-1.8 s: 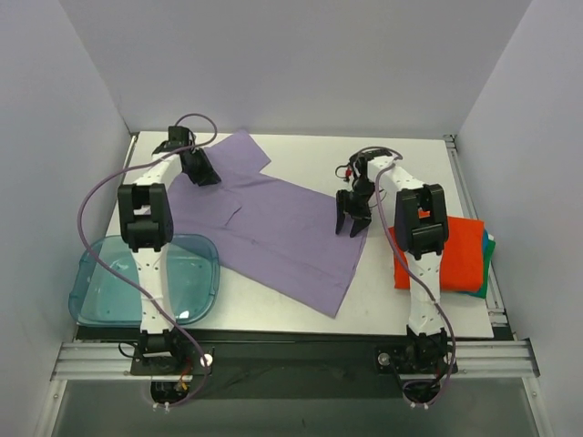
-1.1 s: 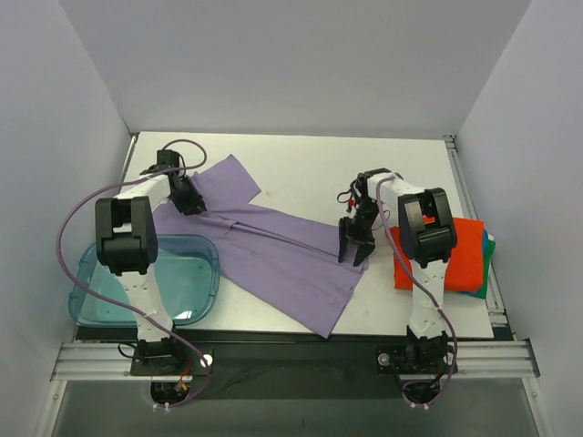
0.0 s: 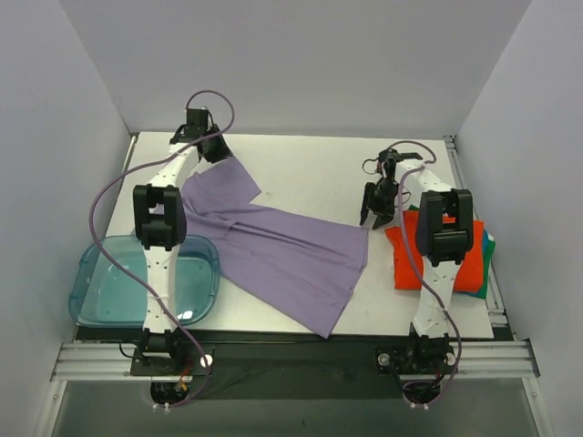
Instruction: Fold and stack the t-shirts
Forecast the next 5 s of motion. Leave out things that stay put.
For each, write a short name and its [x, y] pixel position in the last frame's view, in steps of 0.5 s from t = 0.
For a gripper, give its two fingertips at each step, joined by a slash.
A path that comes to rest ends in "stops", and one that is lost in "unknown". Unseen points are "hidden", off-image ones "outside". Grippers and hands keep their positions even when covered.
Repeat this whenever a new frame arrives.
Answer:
purple t-shirt: [255, 248] [255, 248] [255, 248] [255, 248] [255, 248] [256, 245] [266, 232] [269, 226] [270, 226] [269, 229] [270, 236]
robot's left gripper: [227, 157]/[231, 154] [228, 143]/[235, 140] [224, 154]/[233, 151] [228, 156]/[237, 153] [231, 158]/[231, 158] [237, 154]/[237, 154] [236, 127]/[236, 127] [224, 118]/[224, 118] [205, 137]/[205, 137] [195, 145]/[195, 145] [180, 163]/[180, 163]
robot's right gripper: [362, 224]/[374, 228] [362, 226]/[371, 229] [362, 228]/[371, 231] [362, 228]/[370, 231] [363, 229]/[369, 231] [366, 228]/[368, 229] [377, 203]/[379, 205] [381, 195]/[384, 196] [379, 207]/[381, 208] [374, 221]/[377, 221] [371, 233]/[374, 233]

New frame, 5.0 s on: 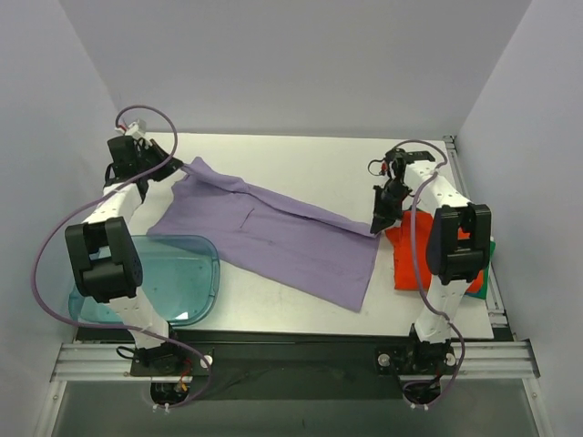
purple t-shirt: [270, 236] [270, 240] [270, 244] [269, 246] [269, 246] [269, 246] [272, 243] [276, 232] [279, 225] stops
robot's left gripper: [181, 162]/[181, 162] [165, 173]/[165, 173] [161, 190]/[161, 190] [159, 193]/[159, 193] [154, 205]/[158, 202] [171, 177]/[178, 174] [199, 182]/[205, 178] [194, 164]/[200, 159] [185, 181]/[191, 176] [191, 180]/[191, 180] [191, 173]/[191, 173]
robot's right gripper: [372, 232]/[374, 232] [369, 243]/[372, 243] [370, 257]/[373, 257] [369, 261]/[372, 262] [364, 269]/[377, 269] [355, 251]/[373, 250] [354, 248]/[371, 247] [366, 213]/[382, 215] stops

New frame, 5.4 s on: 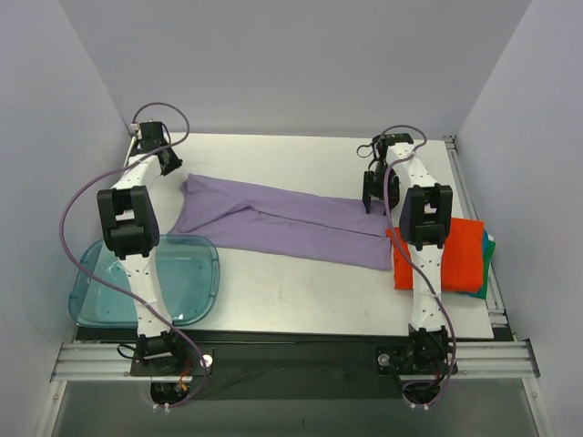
robot's left gripper: [174, 168]/[178, 166] [224, 166]/[230, 164] [229, 192]/[233, 191] [226, 201]/[231, 200] [227, 200]/[229, 200] [228, 200]/[228, 200] [230, 205]/[230, 205] [232, 216]/[232, 216] [241, 217]/[244, 216] [236, 217]/[245, 214] [217, 212]/[225, 208]
robot's right gripper: [369, 212]/[386, 214] [363, 207]/[379, 209] [357, 214]/[373, 216] [353, 214]/[370, 216] [352, 216]/[369, 217] [353, 219]/[369, 220] stops

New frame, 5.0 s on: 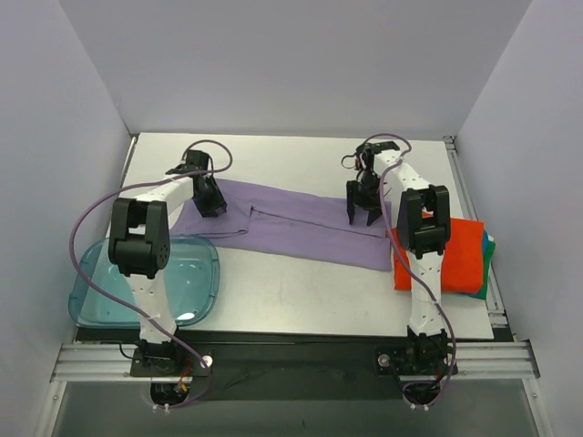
purple t-shirt: [278, 223] [281, 216] [283, 221] [284, 229] [285, 232] [286, 233] [287, 235] [285, 237] [288, 238] stops
robot's left gripper: [217, 214]/[225, 210] [217, 190]/[224, 186] [219, 182]/[227, 179] [229, 179]/[237, 177] [224, 186]/[233, 183] [226, 199]/[236, 196] [239, 186]/[248, 183] [255, 180]/[264, 177] [266, 175]/[277, 174] [264, 266]/[278, 267] [257, 307]/[271, 307]
robot's right gripper: [351, 223]/[368, 224] [353, 232]/[370, 234] [346, 253]/[363, 255] [332, 278]/[350, 279] [334, 269]/[353, 269] [334, 271]/[353, 272] [325, 282]/[344, 285] [300, 294]/[319, 296] [320, 291]/[340, 293] [352, 310]/[369, 311] [350, 311]/[362, 311]

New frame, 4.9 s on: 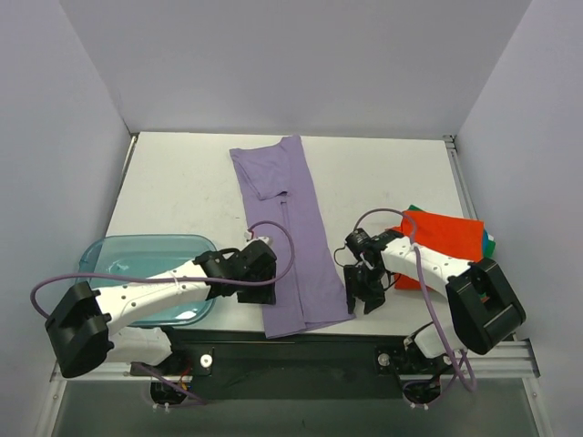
purple t-shirt: [290, 239] [290, 239] [290, 240] [290, 240] [292, 244] [299, 253] [296, 243] [294, 231] [292, 225] [293, 217] [292, 216]
robot's left gripper: [260, 301]/[274, 301] [253, 323]/[267, 321] [264, 329]/[274, 327] [265, 333]/[270, 332] [267, 338]/[267, 338] [273, 330]/[273, 330] [270, 309]/[270, 309] [262, 278]/[262, 278] [261, 250]/[261, 250] [259, 226]/[261, 225] [249, 223]/[260, 218]
robot's right gripper: [350, 311]/[365, 312] [350, 314]/[357, 314] [349, 316]/[354, 316] [349, 316]/[353, 316] [351, 323]/[354, 323] [360, 336]/[364, 336] [348, 300]/[351, 301] [335, 265]/[338, 266] [326, 233]/[329, 234] [326, 209]/[329, 211] [327, 210]/[344, 215]

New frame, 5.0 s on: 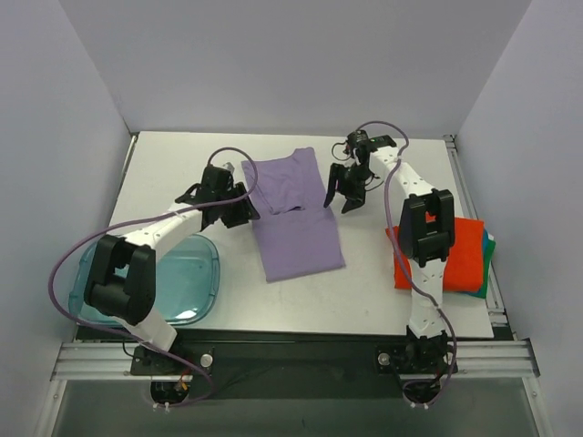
purple t-shirt: [292, 216] [292, 216] [292, 216] [292, 216] [292, 216] [293, 218] [297, 227] [295, 229] [295, 230] [294, 242] [293, 255]
robot's left gripper: [249, 221]/[259, 217] [259, 264]/[270, 261] [263, 277]/[276, 274] [270, 277]/[279, 274] [276, 277]/[276, 277] [272, 277]/[272, 277] [267, 286]/[267, 286] [268, 290]/[268, 290] [268, 291]/[268, 291] [261, 298]/[261, 298] [249, 316]/[249, 316]
robot's right gripper: [326, 207]/[343, 213] [347, 259]/[358, 262] [346, 265]/[358, 268] [344, 265]/[355, 269] [341, 265]/[347, 267] [345, 265]/[348, 266] [350, 278]/[354, 279] [344, 278]/[356, 282] [344, 283]/[347, 284] [347, 288]/[350, 289] [351, 306]/[354, 307]

